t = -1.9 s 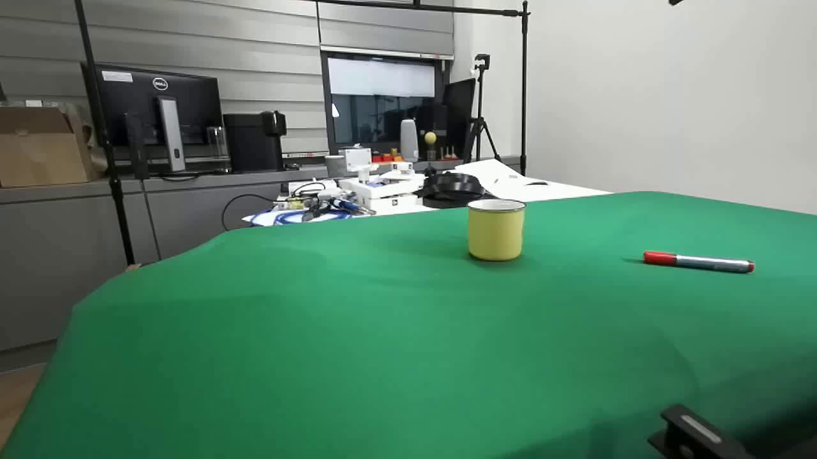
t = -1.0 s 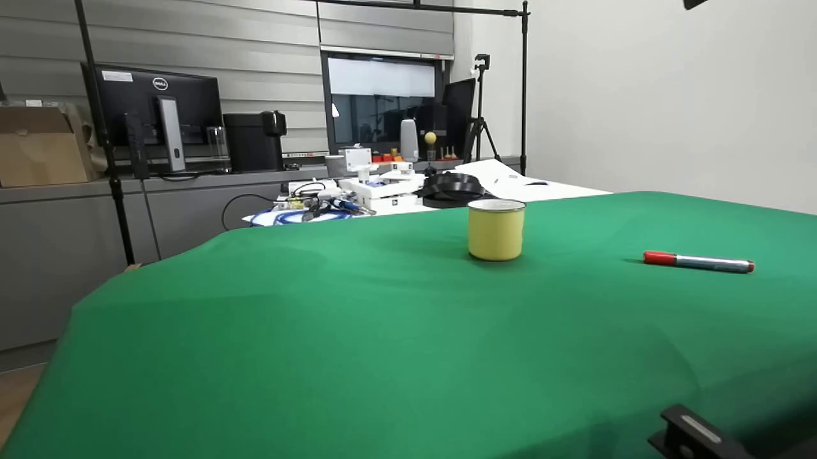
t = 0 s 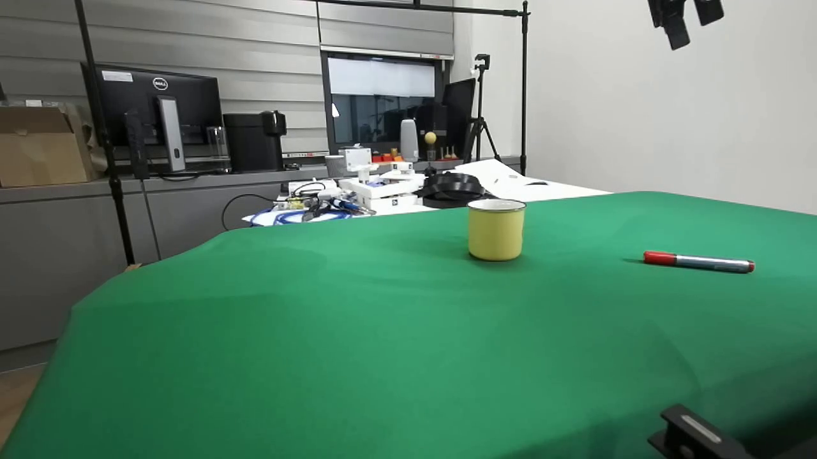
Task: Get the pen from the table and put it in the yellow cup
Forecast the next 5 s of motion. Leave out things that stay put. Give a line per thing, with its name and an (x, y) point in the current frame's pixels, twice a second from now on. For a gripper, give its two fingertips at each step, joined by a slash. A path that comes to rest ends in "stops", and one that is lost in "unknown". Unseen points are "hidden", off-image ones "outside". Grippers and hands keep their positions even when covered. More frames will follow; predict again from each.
marker pen with red cap: (698, 261) (698, 261) (698, 261) (698, 261) (698, 261) (698, 261) (698, 261) (698, 261) (698, 261) (698, 261) (682, 246)
gripper: (680, 46)/(709, 24) (679, 46)/(708, 24) (651, 83)/(675, 77) (664, 120)/(689, 126) (661, 121)/(686, 128) (661, 161)/(684, 173) (666, 207)/(687, 220) (660, 221)/(681, 235) (655, 231)/(677, 246) (654, 246)/(672, 259) (658, 257)/(664, 261)

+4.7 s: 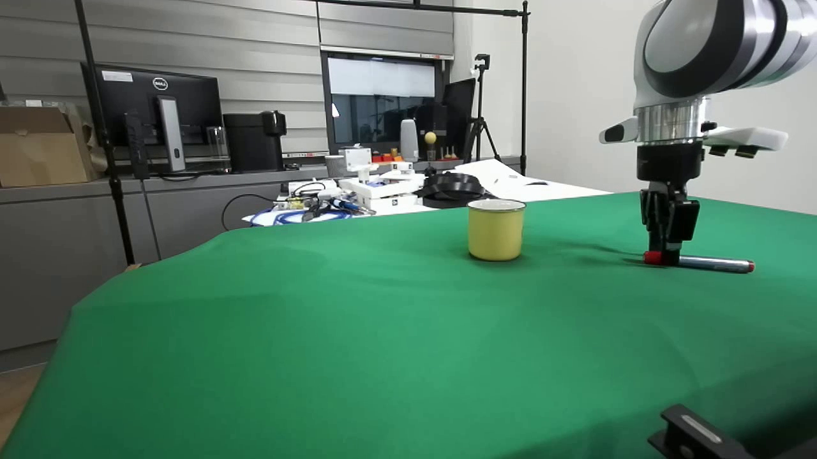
marker pen with red cap: (698, 261) (668, 233) (637, 205) (591, 178) (534, 161) (491, 150) (472, 144) (473, 143) (475, 143) (472, 146) (466, 152)
gripper: (655, 252)/(668, 262) (657, 254)/(662, 259) (622, 217)/(625, 221) (563, 176)/(564, 179) (506, 159)/(507, 161) (465, 145)/(466, 145) (448, 135)/(451, 134) (455, 135)/(457, 133) (455, 135)/(457, 133) (455, 136)/(458, 134) (444, 139)/(447, 138)

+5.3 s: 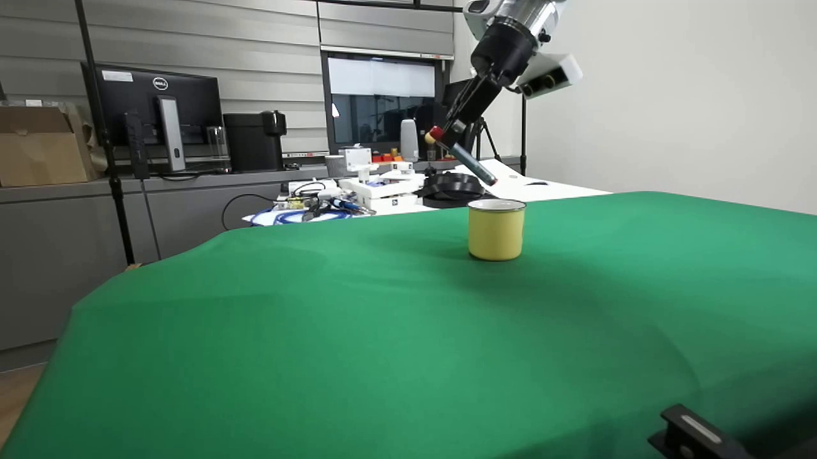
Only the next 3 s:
marker pen with red cap: (463, 156) (465, 176) (470, 191) (474, 193) (478, 199) (484, 211) (490, 223)
gripper: (443, 147)/(446, 147) (443, 164)/(447, 164) (448, 178)/(452, 180) (452, 181)/(457, 183) (455, 181)/(460, 182) (458, 180)/(463, 182) (452, 156)/(468, 158)

